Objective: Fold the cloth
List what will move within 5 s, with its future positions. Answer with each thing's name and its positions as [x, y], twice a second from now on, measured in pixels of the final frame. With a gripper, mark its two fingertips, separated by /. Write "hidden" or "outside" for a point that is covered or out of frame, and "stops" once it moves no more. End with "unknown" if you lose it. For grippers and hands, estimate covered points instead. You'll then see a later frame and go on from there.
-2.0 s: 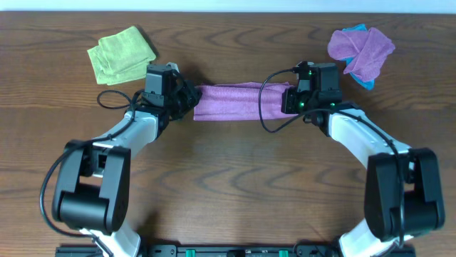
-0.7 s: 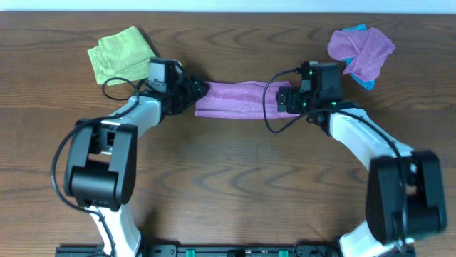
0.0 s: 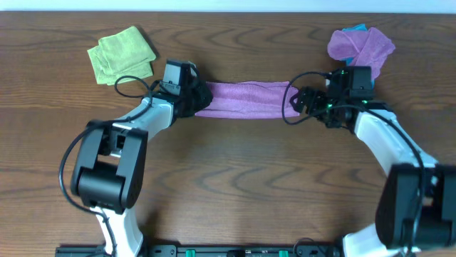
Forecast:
purple cloth: [247, 100] [247, 100] [247, 100] [244, 100] [244, 99] [242, 98] [242, 98] [242, 98] [241, 96] [227, 95] [221, 93]
robot's left gripper: [211, 98]/[212, 97] [207, 99]/[208, 98] [208, 101]/[209, 101] [208, 103]/[209, 103] [208, 103]/[209, 103] [211, 100]/[211, 100] [220, 89]/[220, 89] [231, 94]/[232, 93] [231, 97]/[231, 97] [228, 90]/[228, 90] [200, 69]/[200, 68]
robot's right gripper: [290, 100]/[315, 112] [282, 99]/[305, 111] [277, 95]/[298, 107] [275, 98]/[280, 101] [280, 93]/[280, 93] [274, 91]/[274, 91] [275, 91]/[275, 91] [275, 92]/[275, 92] [266, 86]/[266, 86] [241, 83]/[241, 83] [231, 84]/[231, 84]

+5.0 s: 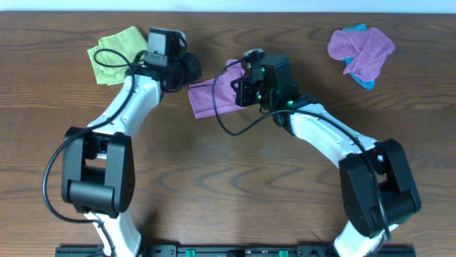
purple cloth: [221, 93] [216, 94] [214, 96] [212, 98] [212, 98] [213, 98] stops
robot's left gripper: [200, 69]/[200, 68] [189, 66]/[190, 66] [181, 65]/[182, 65] [180, 63]/[180, 63] [155, 72]/[179, 58] [149, 97]/[173, 77] [169, 121]/[186, 99] [182, 127]/[196, 105] [188, 127]/[204, 105] [196, 124]/[210, 103] [194, 117]/[205, 101]
robot's right gripper: [231, 84]/[231, 84] [214, 89]/[214, 89] [200, 98]/[208, 94] [183, 106]/[194, 100] [196, 90]/[221, 82] [268, 92]/[299, 86] [310, 149]/[344, 145] [311, 160]/[345, 156] stops

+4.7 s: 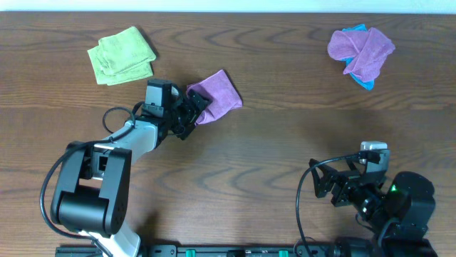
purple cloth: [214, 97] [217, 94] [222, 89] [224, 85] [217, 61] [195, 43] [172, 26] [153, 18] [140, 25] [130, 33] [130, 41]
robot's left gripper: [196, 122]/[211, 101] [196, 114]/[207, 99] [206, 106]/[210, 102] [211, 93]/[211, 93] [214, 56]/[214, 55] [203, 50]/[203, 50] [176, 19]/[177, 19] [130, 5]/[130, 5] [123, 15]/[123, 15] [124, 32]/[125, 31] [118, 52]/[122, 49]

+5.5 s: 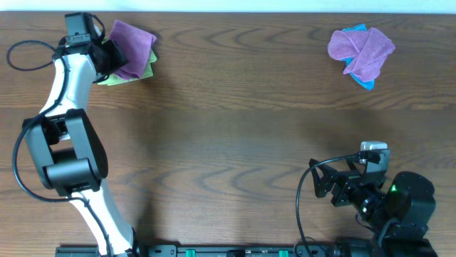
robot's left gripper: [107, 68]/[123, 57] [89, 47]/[108, 34] [122, 42]/[123, 42] [112, 50]/[112, 49] [98, 55]/[99, 54] [100, 60]/[101, 59] [97, 63]/[102, 60] [72, 59]/[101, 42] [88, 84]/[119, 68] [89, 97]/[123, 82] [99, 130]/[133, 117]

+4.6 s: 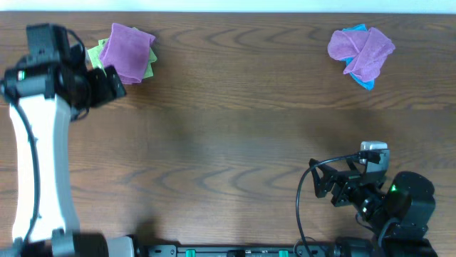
robot's left gripper: [88, 102]/[123, 87] [100, 134]/[134, 122] [109, 163]/[144, 156] [112, 182]/[147, 176] [112, 188]/[148, 186] stops
robot's right gripper: [311, 161]/[344, 157] [311, 161]/[344, 157] [311, 161]/[344, 157] [311, 161]/[344, 158] [311, 161]/[344, 158] [311, 161]/[344, 158] [311, 161]/[344, 158] [317, 164]/[353, 164] [312, 177]/[348, 172] [306, 183]/[341, 176] [306, 182]/[341, 176]

